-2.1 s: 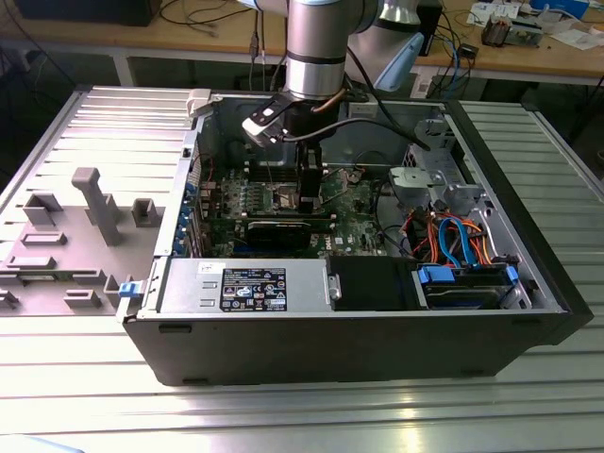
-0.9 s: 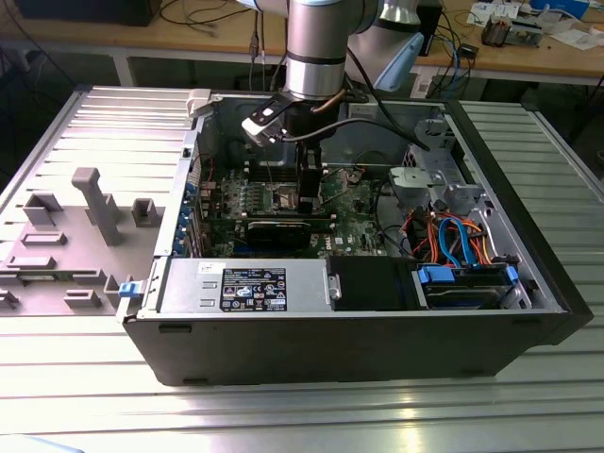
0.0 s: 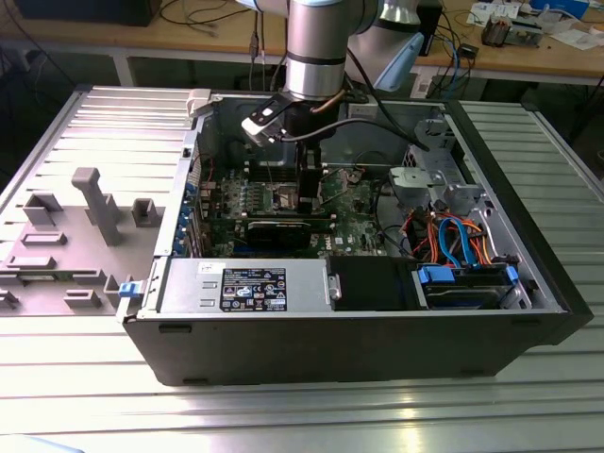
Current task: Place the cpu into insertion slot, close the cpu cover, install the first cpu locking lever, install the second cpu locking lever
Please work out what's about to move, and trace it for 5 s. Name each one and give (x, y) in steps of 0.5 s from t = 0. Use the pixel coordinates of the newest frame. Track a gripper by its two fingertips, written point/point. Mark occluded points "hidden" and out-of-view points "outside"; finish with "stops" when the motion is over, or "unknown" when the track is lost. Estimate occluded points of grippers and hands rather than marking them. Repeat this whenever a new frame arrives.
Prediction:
gripper: (304, 212)/(303, 197) (304, 213)/(303, 197) (303, 212)/(302, 197) (302, 207)/(302, 191) (301, 205)/(301, 187) (303, 205)/(300, 187) (303, 203)/(300, 185) (303, 199)/(300, 182) (302, 198)/(299, 181) (299, 197)/(297, 181) (296, 200)/(295, 183)

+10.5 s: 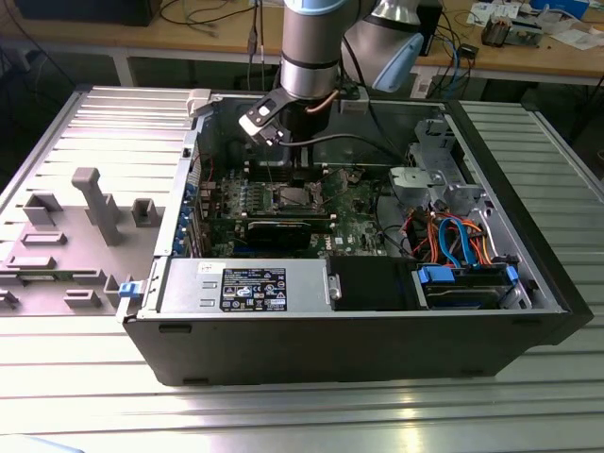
gripper: (297, 186)/(297, 186) (297, 184)/(297, 184) (297, 182)/(297, 182) (298, 178)/(298, 178) (298, 175)/(298, 174) (298, 173)/(298, 173) (298, 171)/(298, 171) (298, 169)/(298, 169) (299, 167)/(299, 167) (299, 164)/(299, 164) (299, 162)/(299, 161)

